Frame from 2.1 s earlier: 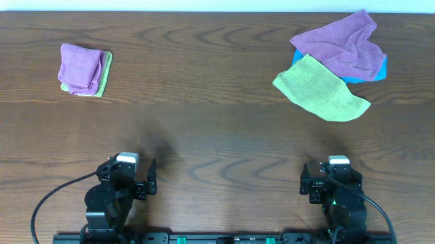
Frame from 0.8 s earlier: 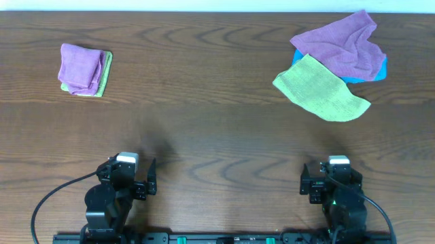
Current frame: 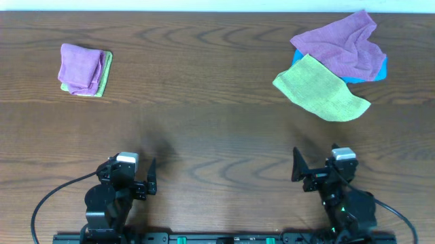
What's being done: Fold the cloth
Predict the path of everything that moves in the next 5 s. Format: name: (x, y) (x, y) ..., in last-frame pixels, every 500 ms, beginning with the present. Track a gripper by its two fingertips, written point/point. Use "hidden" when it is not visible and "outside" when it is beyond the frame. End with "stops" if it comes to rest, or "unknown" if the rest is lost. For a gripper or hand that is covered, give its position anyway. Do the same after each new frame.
green cloth: (319, 91) (319, 91) (319, 91) (319, 91) (318, 91) (315, 90) (231, 75) (186, 126) (186, 126) (188, 125) (203, 98)
robot's right gripper: (296, 147)/(332, 143) (300, 116)/(336, 117) (313, 62)/(349, 69) (327, 71)/(360, 81) (321, 89)/(345, 96) (325, 92)/(325, 92) (233, 71)/(247, 65) (230, 104)/(256, 95) (221, 119)/(240, 110) (223, 120)/(236, 108) (229, 115)/(229, 115)

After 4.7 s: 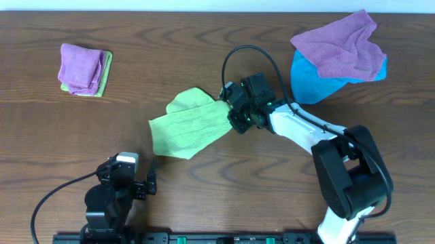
green cloth: (190, 124) (212, 80) (229, 67) (241, 75) (254, 83) (254, 83) (254, 83) (251, 82) (201, 95) (152, 121) (188, 139)
robot's right gripper: (230, 117)/(230, 116) (226, 84)/(226, 84) (224, 65)/(259, 40) (219, 93)/(245, 79) (212, 128)/(231, 115) (213, 127)/(232, 116) (221, 127)/(225, 125) (228, 129)/(228, 129) (147, 91)/(147, 91) (216, 77)/(249, 63) (216, 103)/(246, 90)

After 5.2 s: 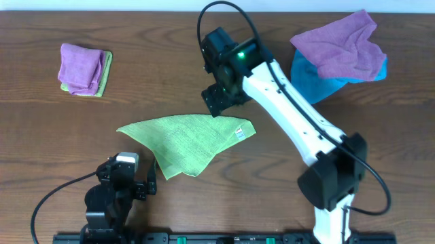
robot's left gripper: (120, 155)/(154, 160) (120, 155)/(154, 160) (120, 154)/(154, 159) (154, 161)/(176, 164) (164, 163)/(187, 167) (178, 163)/(202, 174) (180, 168)/(196, 178) (188, 173)/(201, 182) (193, 175)/(200, 180) (196, 176)/(197, 176) (192, 171)/(192, 172)
robot's right gripper: (214, 109)/(242, 96) (234, 153)/(265, 134) (255, 231)/(283, 200) (259, 232)/(289, 204) (277, 204)/(316, 185) (280, 186)/(319, 170) stops

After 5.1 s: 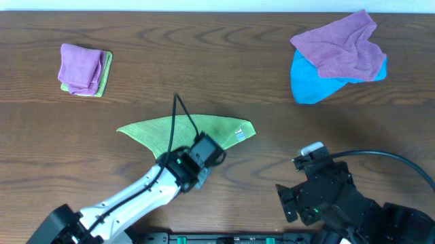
robot's left gripper: (192, 164)/(192, 165) (178, 135)/(178, 135) (191, 166)/(199, 168) (193, 168)/(199, 170) (192, 173)/(193, 173) (188, 171)/(188, 171) (176, 136)/(176, 136) (188, 167)/(197, 168) (184, 176)/(196, 176) (189, 175)/(198, 176) (199, 171)/(199, 171)
robot's right gripper: (278, 187)/(317, 168) (274, 185)/(313, 167) (271, 184)/(310, 166) (271, 185)/(309, 166) (271, 186)/(309, 167) (271, 186)/(309, 167) (269, 186)/(307, 167) (264, 184)/(301, 165) stops

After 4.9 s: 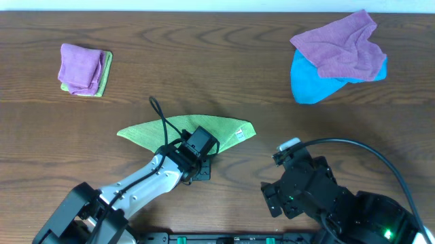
green cloth: (188, 140) (188, 140) (187, 139) (186, 136) (186, 130) (186, 130) (186, 130) (185, 130) (184, 131) (184, 131) (189, 129)
robot's left gripper: (199, 171)/(199, 171) (196, 173)/(197, 173) (186, 150)/(186, 149) (166, 97)/(166, 97) (132, 87)/(161, 82) (145, 132)/(169, 127) (166, 157)/(179, 154) (178, 169)/(178, 169) (175, 168)/(176, 168) (176, 169)/(177, 169) (176, 174)/(177, 174)
robot's right gripper: (263, 185)/(300, 165) (263, 185)/(300, 165) (261, 185)/(298, 166) (250, 179)/(286, 160) (249, 169)/(276, 154) (224, 142)/(224, 142) (217, 131)/(217, 131) (214, 137)/(214, 137) (215, 132)/(215, 132) (227, 122)/(227, 122) (243, 114)/(243, 114)

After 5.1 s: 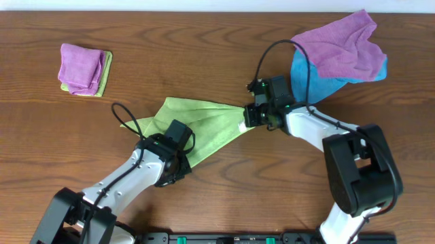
green cloth: (190, 128) (196, 132) (205, 140) (205, 140) (205, 140) (205, 140) (206, 140) (207, 140) (219, 136) (229, 133) (231, 133)
robot's left gripper: (177, 175)/(178, 175) (181, 183)/(182, 182) (182, 196)/(183, 196) (177, 196)/(178, 196) (175, 176)/(175, 176) (174, 176)/(175, 176) (174, 177)/(175, 176) (173, 178)/(174, 178) (172, 179)/(172, 178) (179, 170)/(179, 170) (185, 167)/(185, 167)
robot's right gripper: (247, 114)/(247, 114) (253, 123)/(253, 123) (273, 147)/(273, 147) (274, 120)/(274, 120) (226, 106)/(226, 106) (195, 101)/(195, 101) (194, 108)/(194, 108) (203, 109)/(203, 109) (239, 97)/(239, 97) (256, 99)/(256, 99) (258, 99)/(258, 99)

